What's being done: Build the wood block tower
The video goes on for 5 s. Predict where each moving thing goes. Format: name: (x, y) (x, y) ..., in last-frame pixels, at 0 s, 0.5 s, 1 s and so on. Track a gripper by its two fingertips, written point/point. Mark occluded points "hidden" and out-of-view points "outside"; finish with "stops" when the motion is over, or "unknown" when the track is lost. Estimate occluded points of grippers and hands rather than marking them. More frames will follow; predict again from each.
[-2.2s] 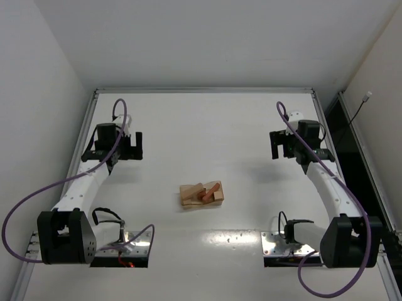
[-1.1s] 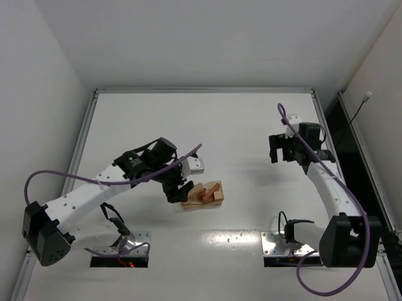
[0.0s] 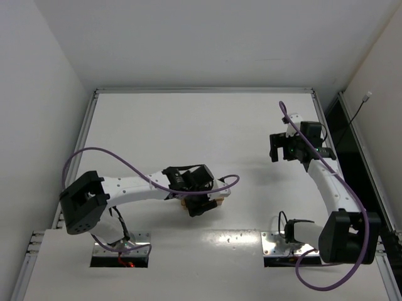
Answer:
translucent amber plastic box: (202, 195) (202, 196) (210, 182) (208, 164) (212, 163) (209, 162) (204, 161) (199, 157) (200, 160) (198, 155) (202, 162)
red-brown wood plank: hidden hidden hidden (208, 158) (212, 159) (208, 159) (202, 160) (187, 161) (180, 168) stops
red-brown arch block: hidden hidden hidden hidden hidden (180, 157) (179, 157) hidden (160, 162) stops
robot's left gripper: (198, 203)/(201, 214) (199, 210)/(199, 210) (206, 202)/(206, 202) (210, 174)/(210, 174) (218, 172)/(218, 172) (207, 167)/(207, 167) (199, 172)/(199, 172) (202, 170)/(202, 170) (203, 167)/(203, 167) (202, 166)/(202, 166) (206, 167)/(206, 167)
robot's right gripper: (270, 154)/(290, 149) (270, 154)/(290, 149) (270, 153)/(290, 149) (266, 156)/(285, 152) (264, 158)/(281, 154) (262, 161)/(279, 157) stops

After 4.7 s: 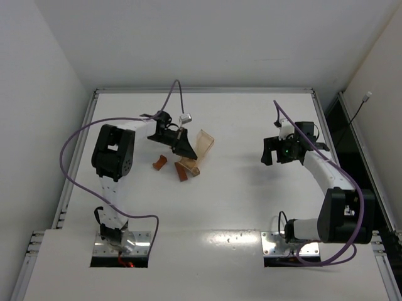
translucent amber plastic box: (196, 151) (206, 168) (199, 158) (195, 153) (198, 153) (202, 155) (199, 157) (190, 150) (206, 160) (195, 148) (164, 120)
wood letter cube: hidden hidden hidden hidden hidden hidden hidden hidden (188, 194) (191, 207) (192, 211)
robot's left gripper: (198, 159)/(198, 159) (201, 164)/(201, 164) (208, 178)/(208, 178) (199, 164)/(199, 164) (196, 152)/(196, 152) (193, 152)/(193, 152) (203, 159)/(203, 159) (205, 169)/(205, 169) (208, 178)/(208, 178) (193, 149)/(193, 149) (170, 130)/(170, 130)

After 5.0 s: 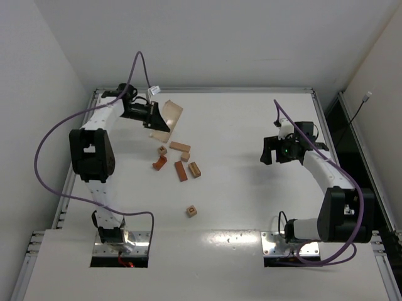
translucent amber plastic box: (166, 121) (134, 109) (120, 112) (108, 116) (108, 116) hidden hidden (108, 116) stops
robot's left gripper: (171, 130)/(171, 130) (143, 116)/(143, 116) (116, 117)/(116, 117) (117, 122)/(124, 122) (95, 71)/(112, 71) (127, 134)/(140, 134) (122, 136)/(136, 135) (119, 139)/(132, 137) (121, 142)/(133, 139) stops
robot's right gripper: (261, 159)/(276, 156) (262, 158)/(277, 154) (256, 158)/(271, 153) (256, 158)/(271, 153) (255, 157)/(270, 151) (218, 148)/(228, 129) (197, 140)/(205, 125) (173, 154)/(178, 137) (172, 151)/(178, 136) (177, 147)/(181, 137) (177, 154)/(182, 143)

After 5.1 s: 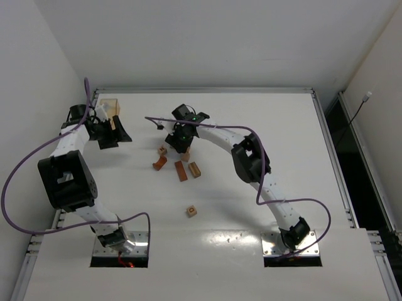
light wood plank: (180, 147) (183, 151) (192, 162) (199, 172) (205, 159) (210, 151) (212, 154) stops
striped brown wood block: (194, 169) (194, 169) (199, 180) (204, 191) stops
plain wood cube: (185, 157) (187, 158) (195, 170) (197, 182) stops
robot's left gripper: (121, 144)/(131, 140) (121, 143)/(131, 139) (119, 144)/(129, 139) (119, 144)/(129, 139) (113, 140)/(129, 134) (118, 137)/(132, 135) (122, 140)/(136, 138) (136, 132)/(151, 137) (162, 133)/(173, 142) (174, 154)/(174, 172) (179, 163)/(171, 179)
robot's right gripper: (178, 151)/(181, 145) (181, 152)/(183, 149) (192, 166)/(193, 163) (198, 176)/(200, 173) (202, 149)/(206, 147) (209, 152)/(213, 151) (209, 155)/(214, 155) (205, 148)/(224, 145) (235, 119)/(257, 110) (246, 137)/(266, 126) (250, 138)/(268, 129)

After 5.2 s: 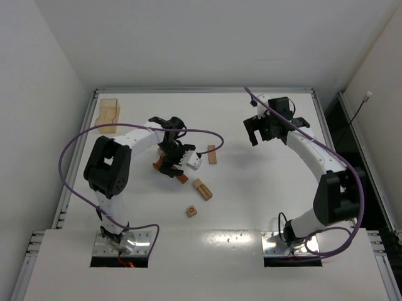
red-brown wood plank: (178, 174) (178, 174) (178, 174) (182, 166) (190, 151) (189, 152) (194, 156) (199, 153) stops
robot's left gripper: (183, 163)/(175, 178) (185, 173)/(177, 187) (183, 177)/(180, 182) (190, 165)/(190, 169) (193, 146)/(196, 148) (189, 152)/(193, 152) (193, 154)/(197, 154) (199, 150)/(203, 150) (202, 151)/(206, 151) stops
robot's right gripper: (250, 139)/(269, 130) (250, 139)/(268, 131) (250, 139)/(268, 130) (249, 139)/(267, 131) (247, 139)/(264, 132) (244, 137)/(262, 133) stops

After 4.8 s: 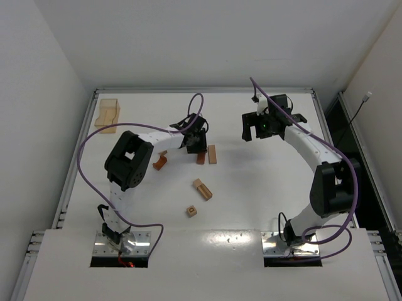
robot's left gripper: (201, 153)/(206, 152) (200, 152)/(206, 151) (196, 141)/(196, 141) (191, 163)/(191, 163) (196, 160)/(196, 160) (199, 157)/(199, 157) (199, 157)/(200, 157) (200, 155)/(201, 155) (195, 153)/(196, 153) (161, 133)/(173, 133) (125, 132)/(139, 131)
robot's right gripper: (243, 137)/(260, 133) (243, 137)/(260, 133) (236, 139)/(252, 135) (222, 151)/(238, 146) (223, 155)/(239, 150) (223, 154)/(239, 150) (222, 154)/(238, 150) (221, 154)/(237, 150) (223, 155)/(238, 151) (208, 165)/(218, 151) (194, 196)/(202, 180)

